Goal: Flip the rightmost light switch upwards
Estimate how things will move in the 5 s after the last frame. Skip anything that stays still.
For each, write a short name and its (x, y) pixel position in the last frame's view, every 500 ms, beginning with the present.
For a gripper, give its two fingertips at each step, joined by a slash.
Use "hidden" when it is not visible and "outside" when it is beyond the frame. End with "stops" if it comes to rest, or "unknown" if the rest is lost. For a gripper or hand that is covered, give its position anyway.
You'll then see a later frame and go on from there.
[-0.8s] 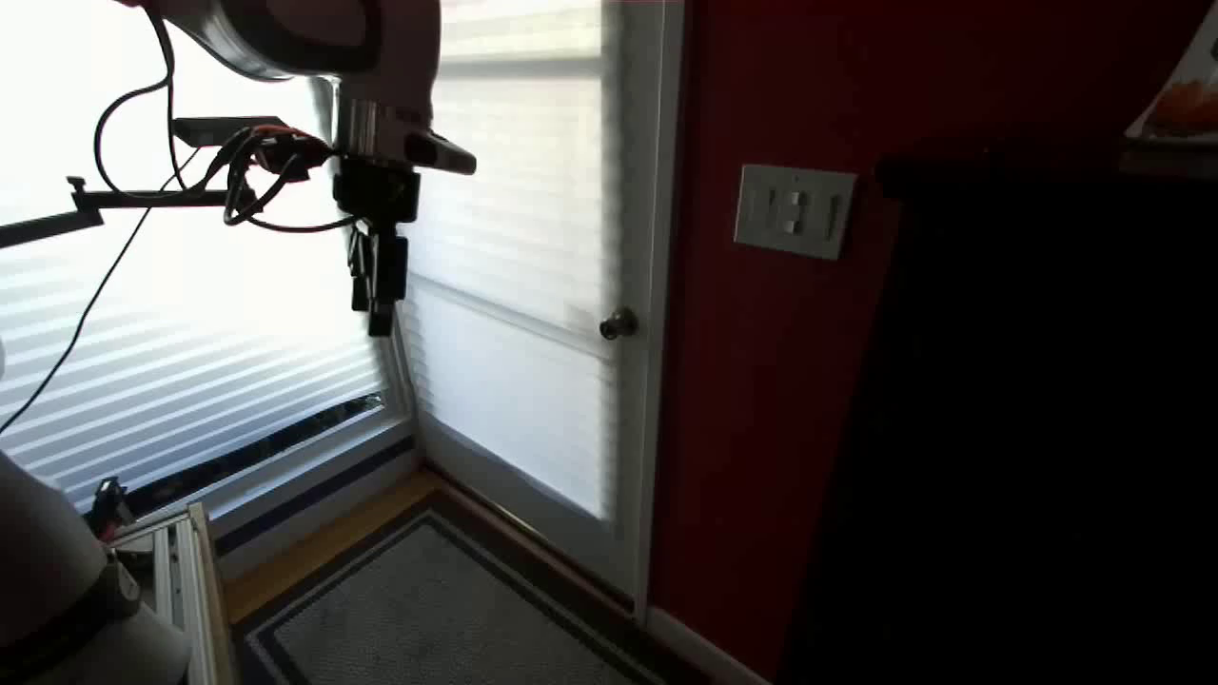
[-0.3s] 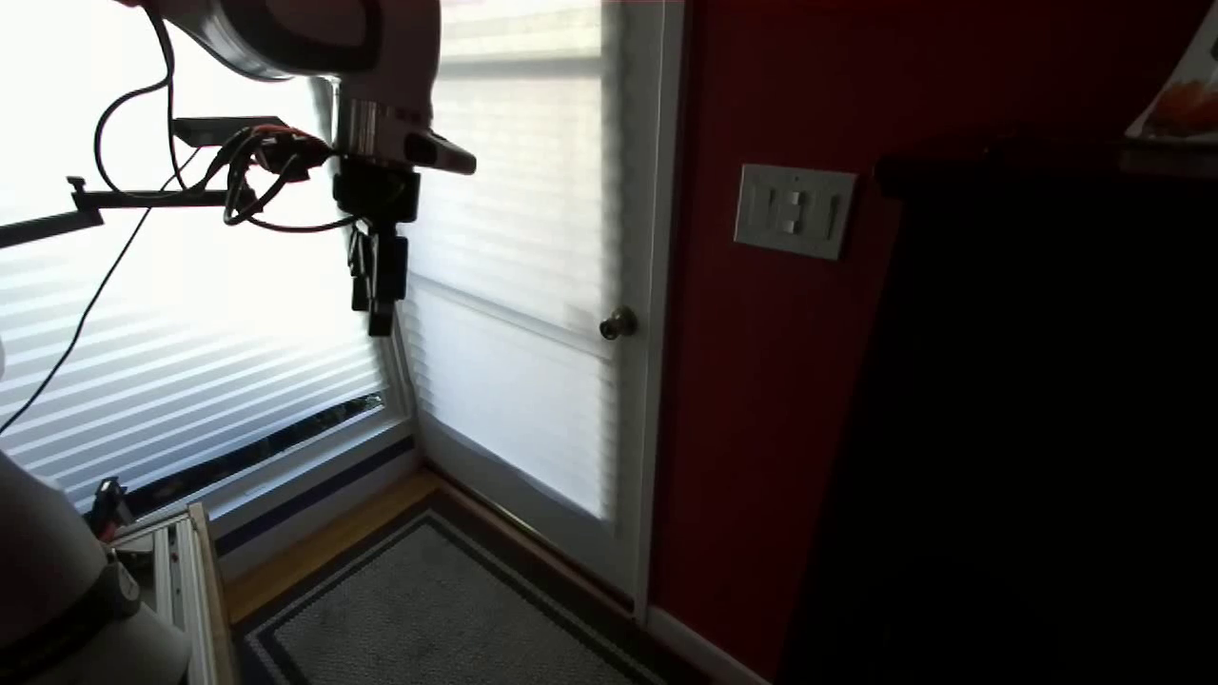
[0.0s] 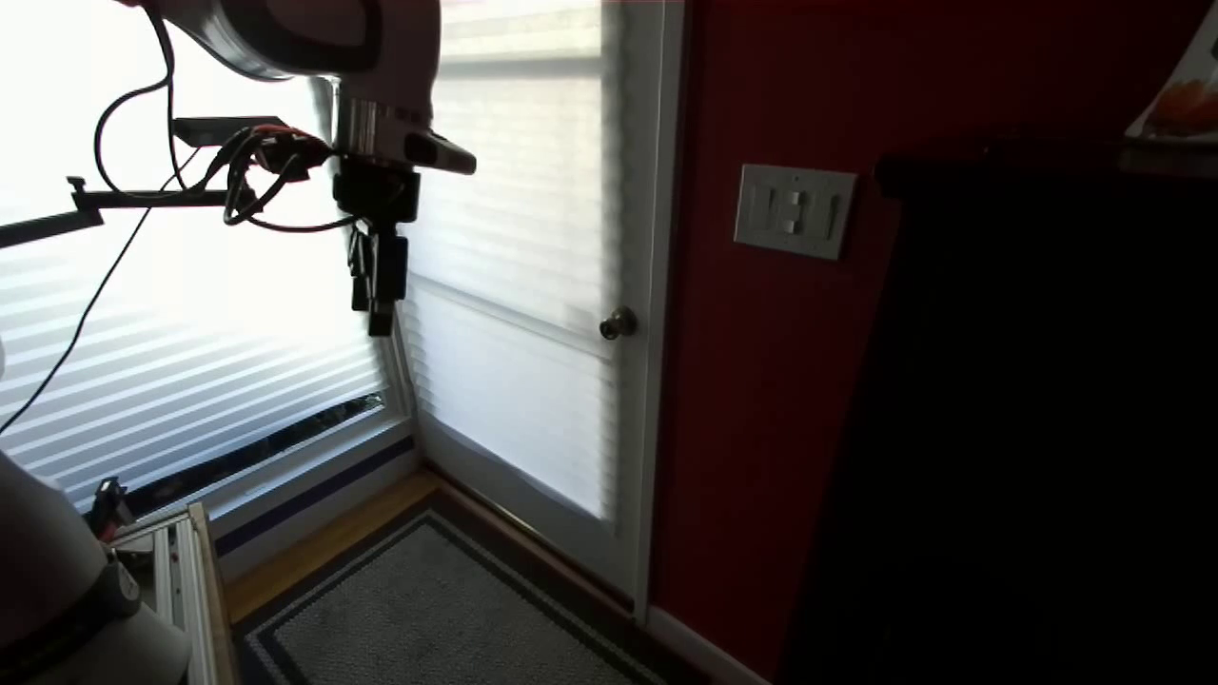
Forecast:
black robot gripper: (379, 335)/(362, 310) (420, 317)/(403, 292) (531, 261)/(503, 242) (646, 202)/(608, 190) (705, 175)/(660, 166) (731, 174)/(686, 166) (768, 186)/(737, 179) (796, 199)/(783, 194) (814, 202)/(806, 198) (819, 203)/(812, 199) (807, 216)/(796, 210)

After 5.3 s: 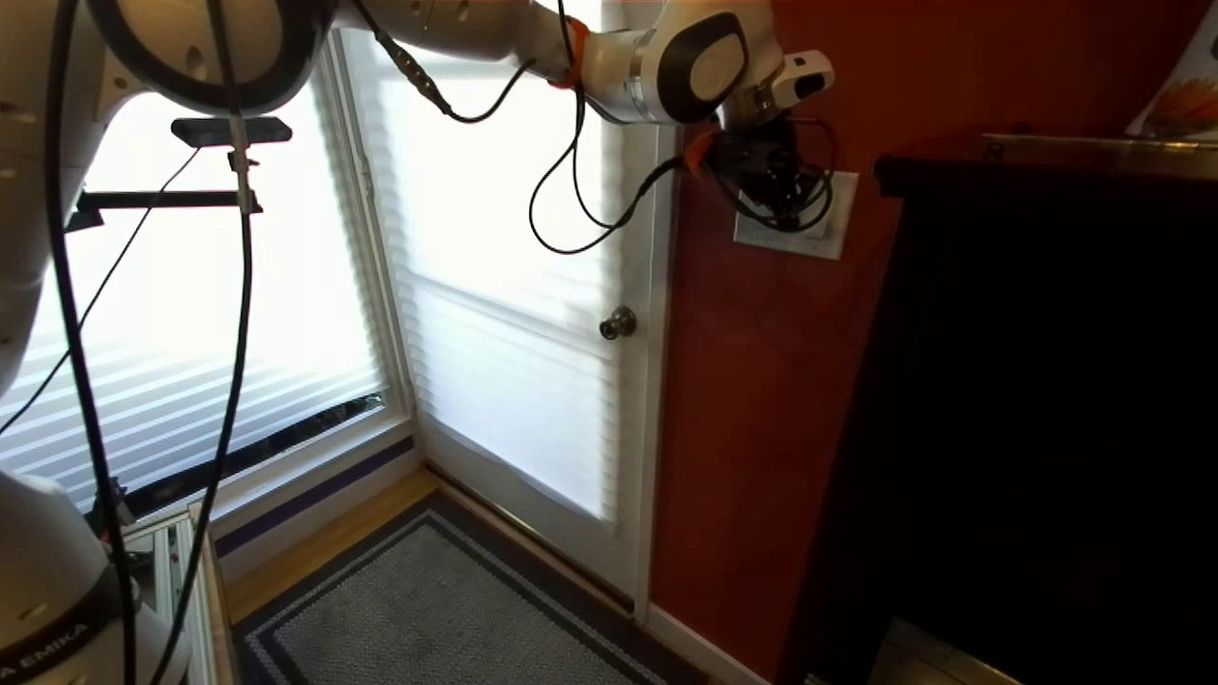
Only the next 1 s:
black robot gripper: (794, 228)/(780, 221) (744, 235)/(717, 220) (694, 243)/(654, 219)

